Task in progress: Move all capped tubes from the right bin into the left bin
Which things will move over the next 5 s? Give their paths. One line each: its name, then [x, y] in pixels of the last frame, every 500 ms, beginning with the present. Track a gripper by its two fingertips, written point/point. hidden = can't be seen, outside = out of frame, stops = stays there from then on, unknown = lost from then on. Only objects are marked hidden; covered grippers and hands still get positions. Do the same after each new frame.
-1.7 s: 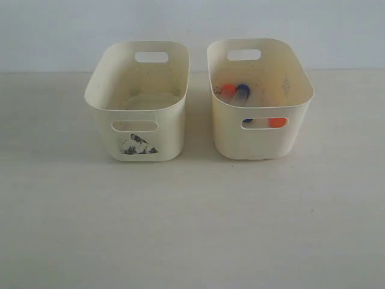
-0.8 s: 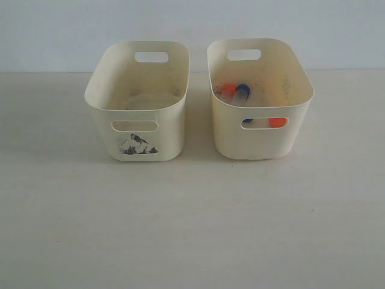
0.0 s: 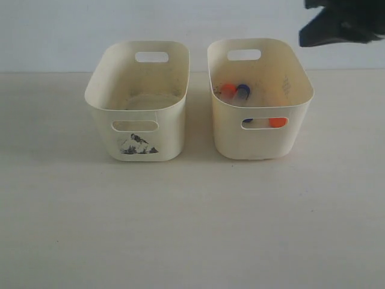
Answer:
blue-capped clear tube: [253, 107] [253, 107] [253, 107] [253, 107] [252, 107] [251, 110] [251, 107] [248, 98] [253, 62] [225, 25] [188, 32]
robot's right gripper: [293, 31]/[293, 31] [234, 38]/[248, 41] [231, 73]/[252, 77] [231, 89]/[255, 92] [233, 91]/[261, 95] [233, 109]/[261, 113] [233, 112]/[261, 115] [238, 104]/[256, 106] [242, 76]/[261, 77] [226, 1]/[248, 6] [162, 46]/[184, 50]

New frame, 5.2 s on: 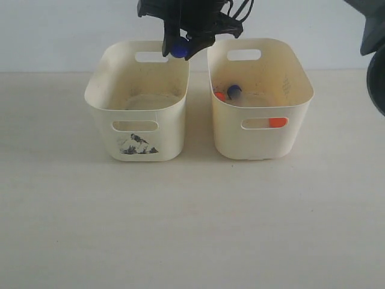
blue-capped clear tube: [179, 47] [143, 64] hidden hidden hidden hidden hidden hidden hidden hidden hidden
blue-capped clear tube: [238, 99] [239, 99] [241, 99] [239, 99] [239, 99] [239, 99] [242, 99] [252, 76] [227, 42] [163, 43] [129, 70]
robot's right gripper: [161, 52]/[182, 56] [113, 69]/[152, 71] [126, 66]/[160, 67] [182, 58]/[214, 60] [242, 69]/[264, 67] [236, 82]/[259, 79] [233, 98]/[255, 94] [240, 102]/[254, 100] [222, 23]/[239, 25] [138, 44]/[157, 46] [104, 56]/[123, 57]

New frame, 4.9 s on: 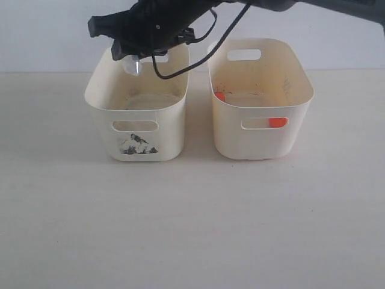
blue-capped clear tube: [131, 59] [123, 116] [123, 122] stops
robot's right gripper: [108, 54]/[128, 55] [97, 71]/[134, 71] [213, 32]/[213, 32] [238, 85]/[250, 86] [219, 94]/[240, 98] [213, 103]/[239, 109] [215, 111]/[241, 115] [219, 114]/[230, 117] [233, 87]/[233, 87] [215, 98]/[241, 102] [206, 112]/[235, 115]

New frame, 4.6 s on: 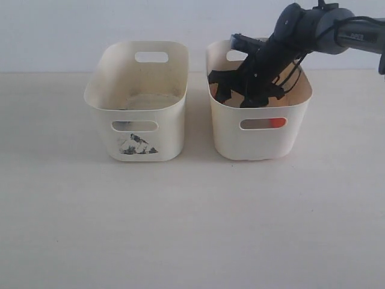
blue-capped clear tube: [123, 122] [123, 122] [123, 122] [123, 122] [123, 122] [123, 122] [124, 120] [127, 116] stops
orange-capped clear tube: [224, 105] hidden hidden hidden [177, 22] [173, 29] [164, 56] [149, 106] hidden hidden hidden
robot's right gripper: [215, 103]/[241, 108] [209, 113]/[235, 116] [223, 115]/[237, 116] [236, 63]/[252, 62] [183, 9]/[200, 17] [165, 22]/[183, 29] [125, 27]/[145, 32] [112, 49]/[141, 54] [174, 28]/[174, 28] [266, 35]/[266, 35] [256, 87]/[281, 77]

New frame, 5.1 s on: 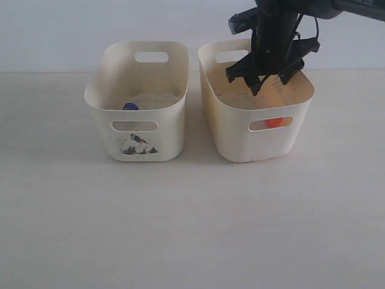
plain cream plastic bin: [256, 100] [256, 100] [256, 100] [256, 100] [257, 100] [260, 100] stops
robot's right gripper: [254, 91]/[282, 81] [251, 107]/[279, 98] [251, 106]/[279, 97] [236, 89]/[263, 76] [227, 96]/[264, 78] [227, 83]/[263, 66] [237, 72]/[264, 61] [254, 94]/[281, 83] [254, 96]/[281, 85] [261, 110]/[287, 99] [257, 107]/[285, 96]

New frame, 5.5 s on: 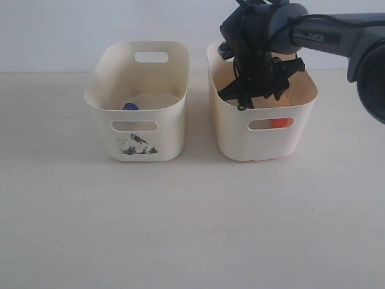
orange-capped clear tube: [275, 118] [275, 118] [275, 118] [275, 118] [275, 118] [275, 118] [277, 117] [273, 105] [269, 58] [203, 16] [153, 54]
robot's right gripper: [253, 107]/[277, 97] [250, 104]/[274, 94] [255, 107]/[278, 96] [258, 106]/[280, 95] [258, 111]/[280, 100] [260, 119]/[281, 108] [271, 117]/[283, 110] [265, 102]/[278, 96] [260, 51]/[276, 47] outside/[189, 0] [131, 53]/[148, 55]

